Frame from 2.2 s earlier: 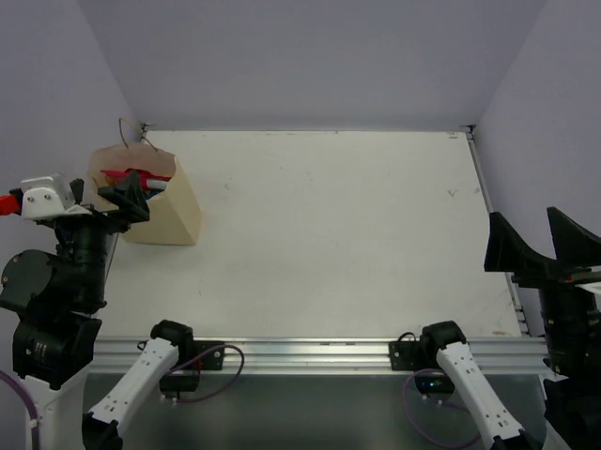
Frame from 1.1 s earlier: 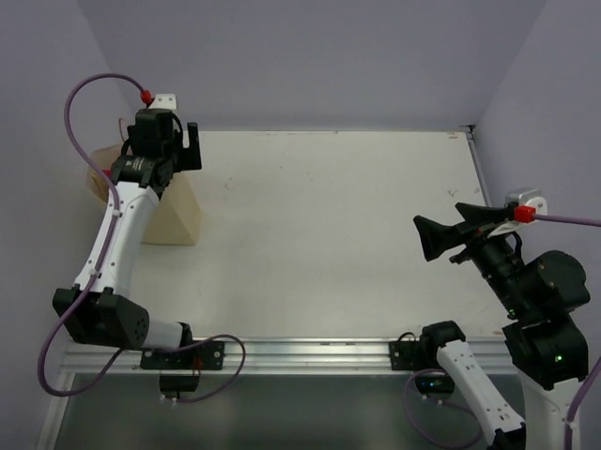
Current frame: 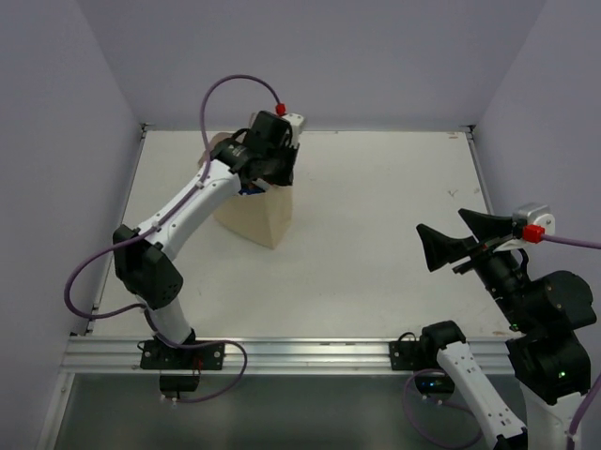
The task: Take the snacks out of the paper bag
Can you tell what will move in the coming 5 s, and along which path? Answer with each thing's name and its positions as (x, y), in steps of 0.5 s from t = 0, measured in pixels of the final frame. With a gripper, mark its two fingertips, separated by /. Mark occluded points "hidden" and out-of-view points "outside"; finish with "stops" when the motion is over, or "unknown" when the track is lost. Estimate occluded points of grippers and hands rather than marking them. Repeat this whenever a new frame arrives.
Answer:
brown paper bag: (250, 193) (291, 200) (307, 202) (307, 202) (307, 202) (312, 202) (344, 207) (366, 215) (356, 220) (354, 209) (352, 199)
small red snack packet: hidden hidden (329, 195) (328, 191) (328, 191) (331, 189) (350, 188) hidden hidden hidden hidden
yellow snack bar: hidden hidden (330, 206) (330, 206) (329, 206) (333, 204) (353, 199) hidden (372, 222) hidden hidden
large red crisp bag: hidden hidden (314, 188) (314, 188) (313, 187) (316, 187) (341, 195) (358, 208) (353, 215) (350, 203) (346, 192)
blue Doritos bag: (251, 190) (287, 199) (297, 202) (297, 202) (297, 201) (301, 203) (332, 218) (354, 234) (347, 239) (347, 230) (347, 220)
orange snack packet: hidden hidden hidden (293, 182) (293, 182) (297, 182) (324, 195) (345, 208) hidden hidden hidden
robot's left gripper: (292, 179)/(293, 180) (331, 211)/(351, 223) (310, 158)/(345, 172) (228, 175)/(266, 183) (201, 193)/(240, 198) (206, 195)/(245, 201) (235, 176)/(272, 183) (309, 191)/(338, 195) (322, 207)/(346, 205) (284, 198)/(305, 194) (286, 201)/(308, 198)
robot's right gripper: (420, 221)/(459, 207) (412, 214)/(450, 200) (371, 179)/(403, 173) (333, 183)/(362, 179) (332, 180)/(350, 178) (339, 177)/(340, 177) (369, 163)/(369, 163) (370, 178)/(370, 178) (370, 188)/(370, 188) (370, 162)/(370, 162) (368, 152)/(368, 152)

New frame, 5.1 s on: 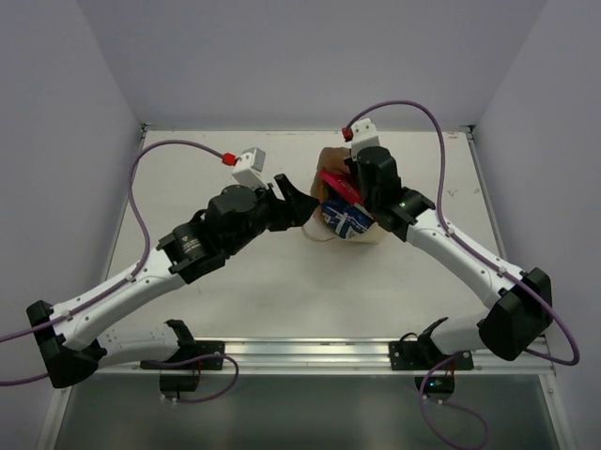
brown paper bag: (351, 198) (352, 208) (357, 212) (354, 217) (349, 222) (349, 225) stops
yellow snack bar: hidden (368, 207) hidden hidden hidden hidden hidden hidden hidden (371, 233) (373, 234)
large red crisp bag: (346, 190) (351, 206) (358, 207) (355, 213) (351, 220) (349, 226) stops
blue Doritos bag: (347, 218) (345, 229) (350, 231) (346, 235) (339, 239) (340, 241) (340, 244) stops
robot's left gripper: (295, 204)/(317, 201) (324, 199)/(344, 195) (331, 187)/(349, 182) (347, 202)/(363, 196) (348, 212)/(367, 203) (351, 209)/(370, 199) (365, 205)/(376, 198) (363, 208)/(376, 200) (368, 202)/(368, 202) (355, 192)/(355, 192) (312, 169)/(312, 169)
robot's right gripper: (366, 162)/(366, 162) (371, 168)/(371, 168) (377, 164)/(377, 164) (373, 170)/(374, 170) (369, 179)/(369, 179) (367, 187)/(367, 187) (369, 192)/(370, 192) (368, 196)/(368, 196) (367, 200)/(367, 200) (371, 197)/(371, 197) (377, 195)/(377, 195)

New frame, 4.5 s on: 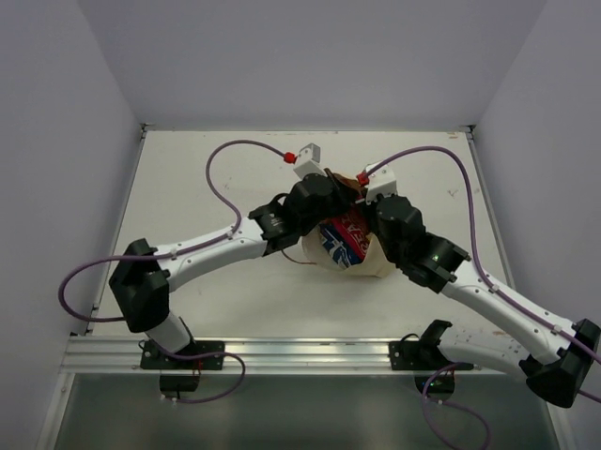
brown paper bag: (349, 228) (350, 229) (352, 233) (347, 233) (340, 234) (339, 239) (342, 241) (342, 242) (343, 242) (344, 242) (345, 237)
small red snack packet: hidden (284, 149) (247, 172) (235, 195) (233, 213) stops
yellow snack bar: (371, 233) (373, 234) (374, 237) (367, 236) (359, 233) (360, 233) (362, 235) (363, 238) (364, 239) (359, 236) (315, 198)
large red crisp bag: (348, 229) (350, 228) (351, 232) (344, 231) (336, 230) (339, 238) (342, 243) (342, 246) (344, 247) (347, 247) (350, 235)
blue Doritos bag: (340, 245) (342, 245) (344, 251) (339, 252) (333, 253) (337, 260) (339, 263) (338, 265) (339, 265) (340, 264) (347, 257)
orange snack packet: hidden (336, 210) (335, 213) (327, 216) (318, 219) hidden hidden hidden hidden hidden hidden
robot's left gripper: (355, 192)/(355, 192) (312, 169)/(312, 169) (238, 162)/(238, 162) (221, 209)/(241, 198) (252, 170)/(272, 167) (327, 213)/(342, 213) (341, 238)/(358, 236) (349, 232)/(368, 227) (355, 233)/(368, 230) (355, 229)/(355, 229) (311, 202)/(311, 202)
robot's right gripper: (371, 197)/(371, 197) (377, 195)/(377, 195) (378, 197)/(379, 197) (366, 201)/(366, 201) (351, 199)/(351, 199) (352, 194)/(353, 194) (354, 189)/(354, 189) (354, 198)/(354, 197) (355, 198)/(355, 198) (357, 199)/(357, 198) (364, 195)/(364, 195)

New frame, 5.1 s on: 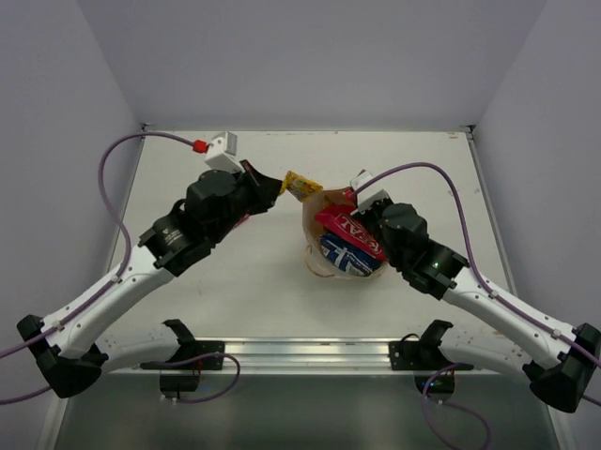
brown paper bag: (346, 234) (356, 243) (357, 243) (360, 240) (359, 239) (355, 238) (352, 230) (348, 222) (349, 221) (349, 220) (353, 217)
yellow snack bar: (300, 186) (276, 201) (277, 228) (278, 239) stops
large red crisp bag: (351, 232) (356, 238) (357, 238) (360, 237) (361, 237) (358, 232) (352, 221) (344, 215) (343, 215) (342, 213) (320, 190)
blue Doritos bag: (349, 255) (354, 262) (355, 262) (357, 260) (359, 261) (354, 256) (347, 245) (341, 239) (340, 238) (339, 238) (349, 238)
orange snack packet: hidden (333, 225) (334, 225) hidden hidden hidden hidden hidden hidden hidden (354, 208)
robot's left gripper: (281, 183)/(281, 183) (267, 196)/(267, 196) (253, 244)/(278, 236) (318, 190)/(343, 186) (340, 244)/(367, 239) (329, 243)/(356, 234) (330, 224)/(355, 212) (327, 230)/(352, 219) (335, 223)/(357, 215) (345, 217)/(345, 217) (310, 177)/(310, 177)

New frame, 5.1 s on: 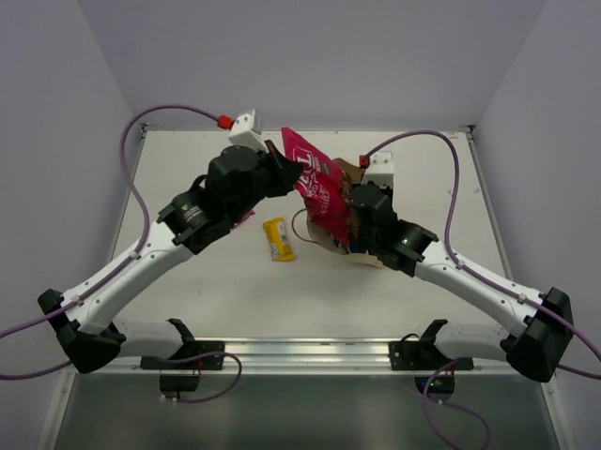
large red crisp bag: (317, 187) (249, 154) (295, 155) (281, 180) stops
blue Doritos bag: (350, 238) (356, 230) (358, 229) (359, 229) (354, 238) (353, 236) (353, 235) (347, 234) (345, 232) (339, 227) (326, 195)
orange snack packet: (354, 208) (358, 196) (360, 194) (360, 195) (351, 204) (349, 200) (348, 199) hidden hidden hidden hidden
robot's left gripper: (301, 166)/(301, 166) (239, 131)/(239, 131) (285, 141)/(285, 141) (249, 199)/(272, 188) (272, 141)/(296, 134) (327, 212)/(350, 206) (329, 235)/(355, 226) (329, 232)/(358, 222) (326, 234)/(351, 224) (341, 227)/(341, 227) (329, 188)/(329, 188)
robot's right gripper: (374, 186)/(375, 186) (387, 191)/(387, 191) (388, 193)/(389, 193) (388, 195)/(388, 195) (386, 187)/(386, 187) (381, 179)/(381, 179) (378, 181)/(378, 181) (367, 186)/(368, 186) (364, 188)/(365, 188) (365, 188)/(365, 188) (369, 191)/(370, 191)

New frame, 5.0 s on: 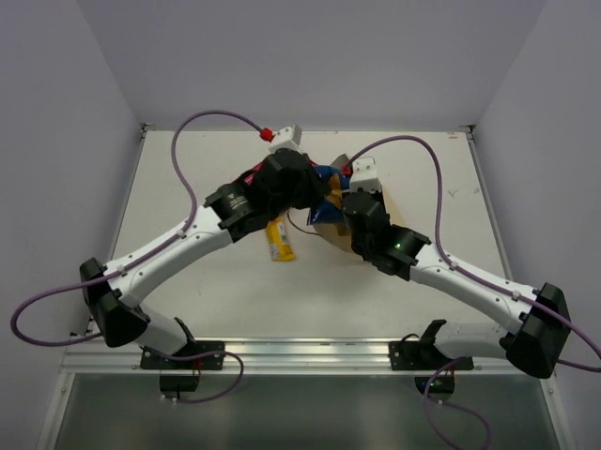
brown paper bag: (363, 214) (381, 219) (387, 223) (385, 226) (381, 222) (381, 223) (379, 223) (378, 224) (377, 225) (377, 225) (386, 223)
blue Doritos bag: (327, 195) (261, 153) (204, 197) (195, 217) stops
robot's left gripper: (329, 188)/(329, 188) (246, 147)/(246, 147) (189, 191)/(189, 191) (175, 225)/(193, 202) (264, 196)/(289, 186) (330, 230)/(357, 225) (336, 235)/(362, 228) (342, 238)/(367, 229) (357, 232)/(373, 226) (368, 235)/(368, 235) (357, 213)/(357, 213)
robot's right gripper: (369, 191)/(370, 191) (378, 197)/(378, 197) (387, 201)/(387, 200) (384, 203)/(385, 203) (375, 200)/(375, 200) (372, 199)/(373, 199) (369, 199)/(370, 199) (367, 203)/(368, 203) (366, 206)/(366, 206) (366, 205)/(367, 205) (377, 203)/(377, 203)

